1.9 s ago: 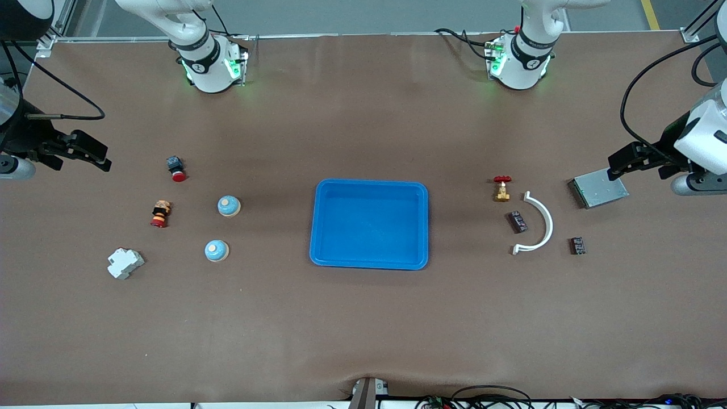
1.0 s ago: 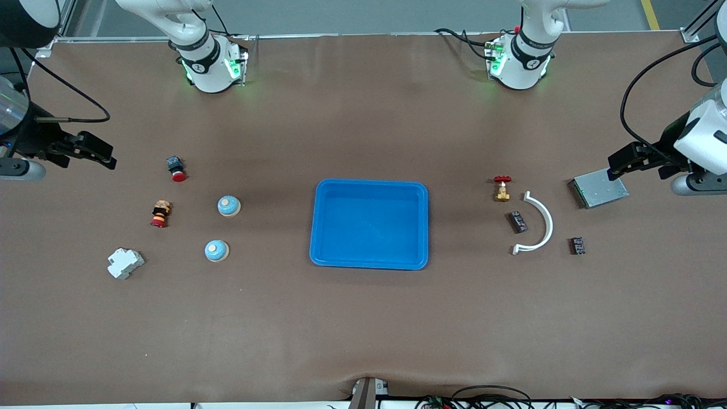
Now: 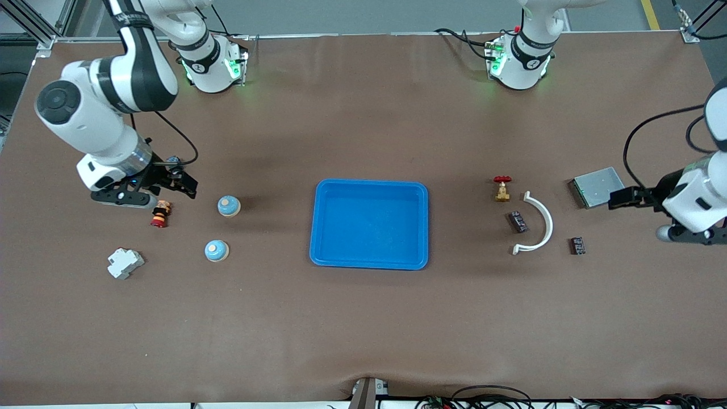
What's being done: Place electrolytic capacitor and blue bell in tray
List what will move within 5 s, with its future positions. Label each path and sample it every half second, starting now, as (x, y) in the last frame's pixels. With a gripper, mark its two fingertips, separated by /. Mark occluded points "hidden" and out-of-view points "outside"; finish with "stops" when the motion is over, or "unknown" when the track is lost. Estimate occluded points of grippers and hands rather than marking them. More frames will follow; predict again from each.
light blue bell: (229, 206) (229, 206) (229, 206) (229, 206) (229, 206) (229, 206) (229, 206) (229, 206) (229, 207) (242, 211) (270, 209)
black electrolytic capacitor: (577, 245) (577, 245) (577, 245) (577, 245) (577, 245) (577, 245) (575, 245) (574, 246) (581, 245) (543, 238) (487, 233)
robot's left gripper: (611, 206)/(652, 208) (586, 236)/(622, 237) (582, 248)/(615, 247) (572, 253)/(603, 248) (563, 251)/(592, 246) (559, 248)/(588, 243) (563, 247)/(582, 244) (567, 248)/(577, 246) (576, 250)/(586, 248) (543, 238)/(554, 234) (479, 228)/(490, 223)
robot's right gripper: (160, 192)/(193, 195) (183, 200)/(213, 203) (200, 211)/(229, 214) (205, 211)/(234, 213) (212, 207)/(240, 209) (215, 207)/(242, 208) (215, 207)/(243, 209) (216, 207)/(243, 209) (221, 209)/(240, 210) (231, 214)/(250, 215) (267, 205)/(287, 210)

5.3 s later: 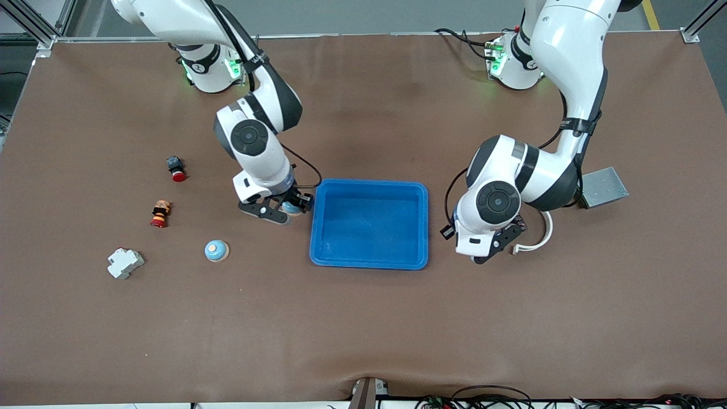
light blue bell: (292, 206) (319, 212) (335, 215) stops
black electrolytic capacitor: (448, 232) (422, 228) (404, 227) (398, 228) (394, 227) (393, 227) (396, 225) (402, 220) stops
robot's left gripper: (453, 226)/(463, 218) (429, 225)/(436, 216) (404, 219)/(411, 211) (403, 222)/(409, 214) (399, 221)/(406, 213) (398, 221)/(405, 213) (393, 226)/(410, 207) (400, 224)/(424, 204) (437, 222)/(467, 206) (490, 218)/(525, 209) (528, 216)/(562, 213)
robot's right gripper: (283, 203)/(303, 209) (311, 212)/(330, 219) (326, 213)/(345, 220) (329, 210)/(347, 218) (332, 214)/(350, 222) (332, 214)/(350, 222) (322, 213)/(348, 226) (253, 233)/(285, 242) (200, 252)/(233, 254) (188, 256)/(220, 256) (189, 254)/(219, 254)

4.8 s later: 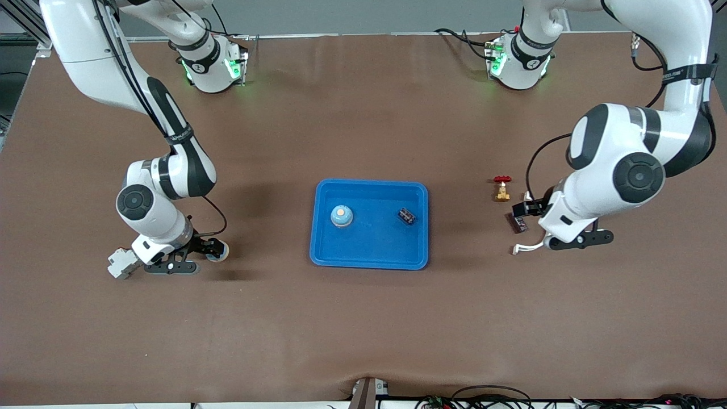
light blue bell: (216, 250) (216, 250) (216, 250) (216, 250) (216, 250) (246, 245) (277, 240) (304, 236) (331, 232) (336, 235) (336, 239)
black electrolytic capacitor: (518, 222) (518, 222) (518, 222) (518, 222) (518, 222) (518, 222) (516, 223) (513, 225) (509, 227) (506, 231) (492, 240)
robot's left gripper: (518, 213)/(554, 208) (525, 217)/(559, 214) (518, 223)/(549, 216) (507, 227)/(535, 215) (502, 226)/(528, 214) (500, 224)/(526, 213) (499, 226)/(525, 215) (500, 228)/(521, 217) (505, 227)/(515, 223) (504, 230)/(513, 224) (488, 237)/(497, 229)
robot's right gripper: (186, 256)/(217, 255) (191, 253)/(221, 252) (194, 251)/(223, 250) (197, 251)/(226, 251) (203, 252)/(224, 251) (232, 245)/(252, 247) (277, 234)/(296, 239) (310, 225)/(328, 232) (320, 227)/(338, 236) (328, 230)/(345, 240) (327, 233)/(343, 243)

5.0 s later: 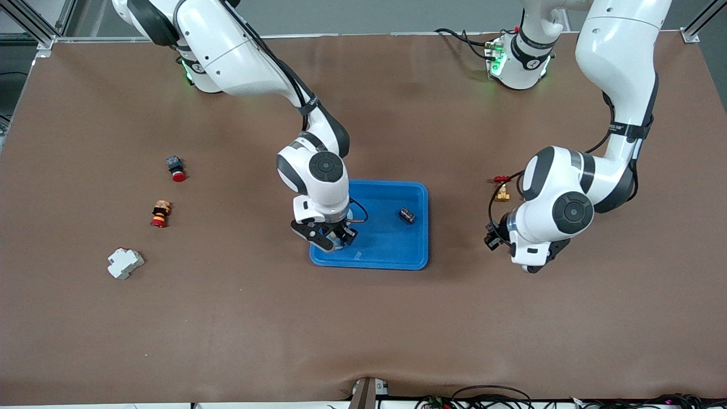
black electrolytic capacitor: (493, 240) (464, 249) (431, 249) (405, 246) stops
robot's left gripper: (489, 237)/(498, 229) (462, 245)/(469, 236) (429, 245)/(436, 235) (403, 245)/(411, 236) (399, 250)/(406, 242) (398, 251)/(405, 242) (395, 251)/(403, 243) (398, 252)/(405, 244) (395, 258)/(410, 241) (402, 262)/(423, 241) (423, 258)/(448, 239)
robot's right gripper: (327, 233)/(343, 243) (329, 236)/(345, 246) (330, 237)/(346, 247) (329, 235)/(349, 248) (329, 234)/(353, 249) (328, 235)/(353, 251) (320, 237)/(345, 253) (292, 241)/(320, 255) (256, 246)/(288, 258) (177, 260)/(215, 266) (124, 261)/(166, 261)

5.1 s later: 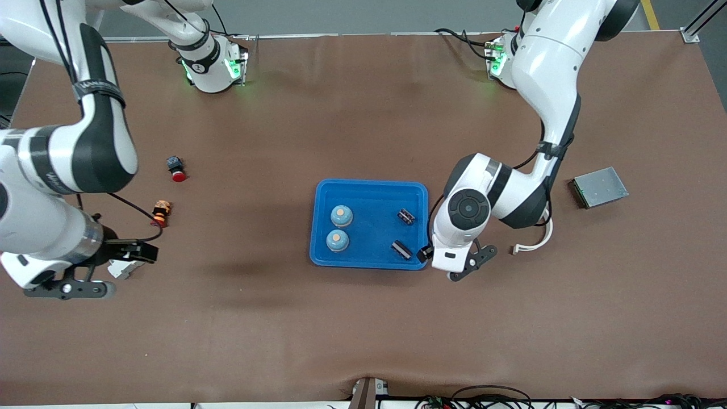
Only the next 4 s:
robot's left gripper: (428, 255)/(454, 237) (454, 248)/(484, 234) (494, 227)/(529, 218) (528, 202)/(564, 198) (548, 180)/(585, 178) (573, 161)/(613, 160) (605, 147)/(651, 147) (608, 165)/(655, 165) (603, 171)/(649, 171)
robot's right gripper: (108, 258)/(151, 259) (57, 237)/(103, 238) (45, 216)/(89, 218) (44, 202)/(88, 204) (39, 195)/(84, 197) (35, 188)/(80, 191) (29, 182)/(76, 185) stops

